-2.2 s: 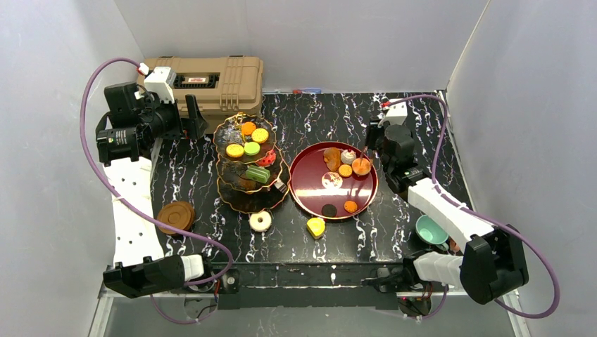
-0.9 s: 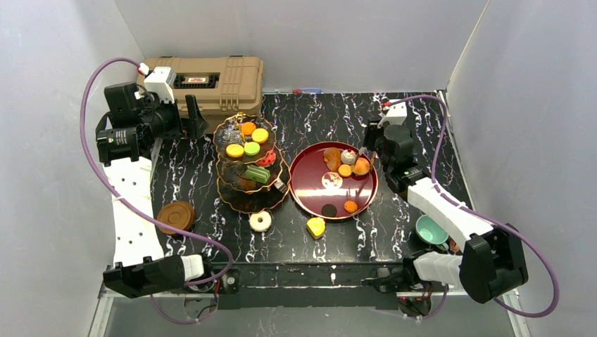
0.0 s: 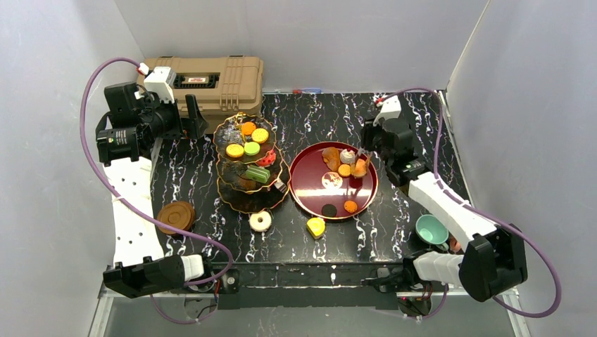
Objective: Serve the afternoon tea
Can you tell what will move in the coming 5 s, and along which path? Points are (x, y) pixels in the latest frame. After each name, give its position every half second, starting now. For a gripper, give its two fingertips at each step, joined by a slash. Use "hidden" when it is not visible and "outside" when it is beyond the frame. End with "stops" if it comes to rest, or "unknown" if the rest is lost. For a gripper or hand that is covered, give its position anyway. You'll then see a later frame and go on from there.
orange cupcake: (360, 168) (307, 168) (260, 179) (242, 179) (247, 184) (252, 200) (247, 222) (227, 232) (217, 239) stops
serving tongs: (366, 149) (318, 151) (274, 165) (256, 168) (256, 168) (255, 169) (254, 171) (285, 174) (303, 169) (302, 153) (301, 146)
robot's left gripper: (181, 123)/(209, 123) (181, 123)/(209, 123) (182, 123)/(209, 123) (182, 123)/(209, 123) (182, 123)/(209, 123) (182, 123)/(209, 124) (182, 123)/(210, 124) (193, 131)/(216, 133) (202, 137)/(221, 140) (236, 148)/(252, 161) (280, 164)/(292, 190)
robot's right gripper: (362, 130)/(371, 129) (319, 119)/(328, 116) (263, 148)/(271, 142) (246, 151)/(255, 144) (246, 150)/(255, 144) (245, 151)/(255, 144) (240, 149)/(250, 141) (268, 160)/(277, 152) (314, 153)/(323, 150) (303, 139)/(313, 135) (292, 119)/(301, 116)

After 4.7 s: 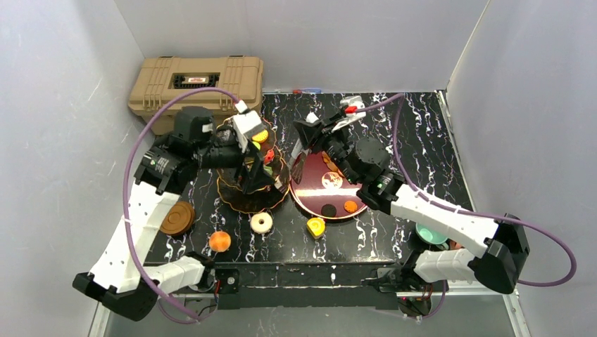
three-tier cake stand: (250, 166) (250, 166) (250, 166) (250, 166) (250, 166) (248, 164) (243, 161) (238, 157) (236, 158) (240, 162) (241, 162)
serving tongs: (302, 148) (301, 147) (305, 151) (307, 142) (308, 144) (314, 142) (325, 143) (335, 144) (341, 144) (341, 148) (341, 153)
green roll cake: (259, 172) hidden (259, 172) (259, 172) (259, 172) (257, 171) (252, 168) (247, 164) (247, 165) (254, 165) (256, 165)
robot's left gripper: (264, 157)/(276, 180) (288, 158)/(297, 173) (295, 158)/(297, 162) (297, 155)/(299, 159) (297, 155)/(300, 162) (264, 116)/(287, 143) (234, 117)/(250, 124) (240, 117)/(240, 117) (226, 112)/(226, 112) (228, 116)/(228, 116) (226, 110)/(254, 125)
robot's right gripper: (294, 121)/(303, 118) (294, 117)/(302, 114) (297, 127)/(317, 124) (292, 145)/(313, 140) (295, 142)/(304, 139) (316, 136)/(326, 133) (326, 139)/(337, 136) (332, 138)/(343, 135) (332, 140)/(343, 137) (333, 141)/(344, 138) (333, 149)/(344, 146)

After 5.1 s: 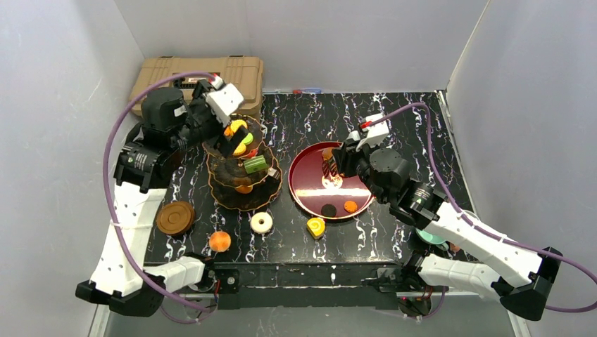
green roll cake: (256, 165) (256, 165) (256, 165) (256, 165) (256, 164) (256, 162) (258, 155) (259, 152) (255, 148) (251, 143) (255, 148)
robot's left gripper: (224, 107)/(247, 133) (212, 95)/(215, 128) (236, 105)/(231, 128) (234, 105)/(231, 121) (232, 115)/(232, 118) (229, 120)/(229, 120) (229, 111)/(229, 111) (231, 121)/(231, 121) (230, 111)/(230, 111) (232, 104)/(232, 104) (237, 113)/(237, 113)

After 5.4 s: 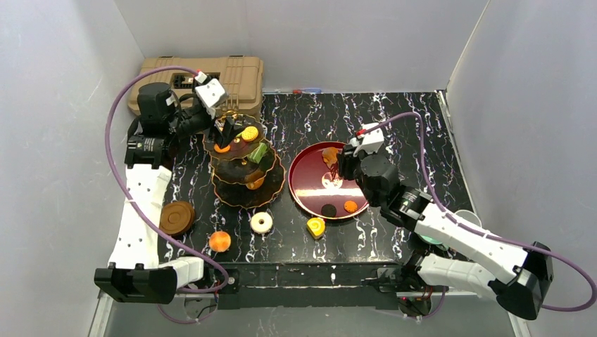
round golden biscuit: hidden (345, 170) (345, 170) (345, 170) (344, 168) (343, 166) (287, 165) (259, 163) (255, 165) (254, 168) (254, 172)
serving tongs: (342, 160) (344, 164) (346, 157) (346, 156) (346, 153) (346, 150) (292, 149) (267, 149) (262, 151) (262, 151) (273, 147)
robot's left gripper: (228, 103)/(246, 127) (212, 104)/(238, 120) (199, 108)/(228, 118) (197, 108)/(227, 118) (190, 106)/(222, 114) (183, 103)/(216, 109) (175, 106)/(207, 108) (171, 105)/(203, 106) stops
robot's right gripper: (339, 154)/(350, 151) (344, 153)/(356, 151) (343, 147)/(359, 146) (342, 148)/(357, 146) (343, 150)/(357, 148) (340, 146)/(353, 142) (281, 140)/(294, 131) (258, 147)/(270, 138) (253, 148)/(265, 139) stops

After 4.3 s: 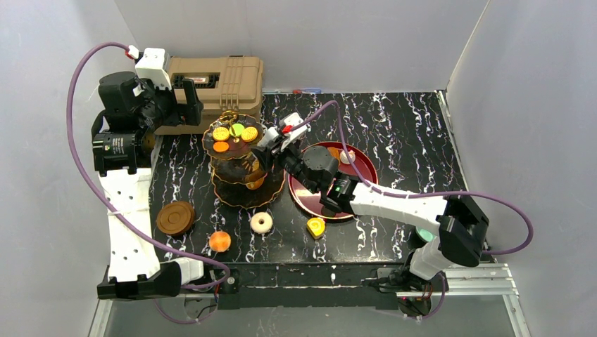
serving tongs: (262, 151) (261, 152) (298, 137) (326, 135) (348, 141) (351, 143) (349, 143) (349, 136) (352, 128) (350, 135) (348, 140)
robot's left gripper: (170, 102)/(203, 103) (170, 102)/(203, 103) (170, 102)/(203, 103) (174, 102)/(206, 104) (182, 107)/(212, 110) stops
robot's right gripper: (253, 148)/(265, 139) (252, 148)/(265, 139) (275, 138)/(286, 131) (340, 129)/(351, 127) (351, 133)/(362, 132) (347, 133)/(361, 132) (345, 134)/(359, 132) (344, 133)/(357, 131) (347, 122)/(357, 120) (343, 132)/(356, 129) (344, 131)/(359, 129)

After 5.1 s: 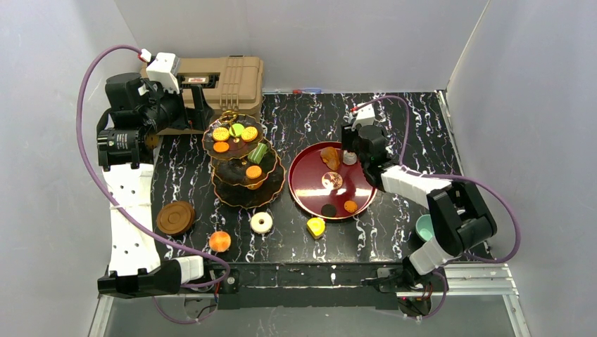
white cream pastry: (349, 157) (348, 154) (314, 162) (286, 180) (275, 185) (271, 186) stops
serving tongs: (348, 140) (349, 137) (319, 143) (287, 163) (277, 167) (279, 162) (290, 153) (337, 135) stops
robot's right gripper: (344, 132)/(359, 129) (343, 130)/(356, 127) (315, 132)/(327, 126) (274, 166)/(285, 159) (268, 165)/(280, 158) (264, 161)/(278, 154) (281, 152)/(293, 146) (332, 129)/(343, 127) (333, 129)/(346, 127) (332, 127)/(343, 126) (330, 126)/(337, 124)

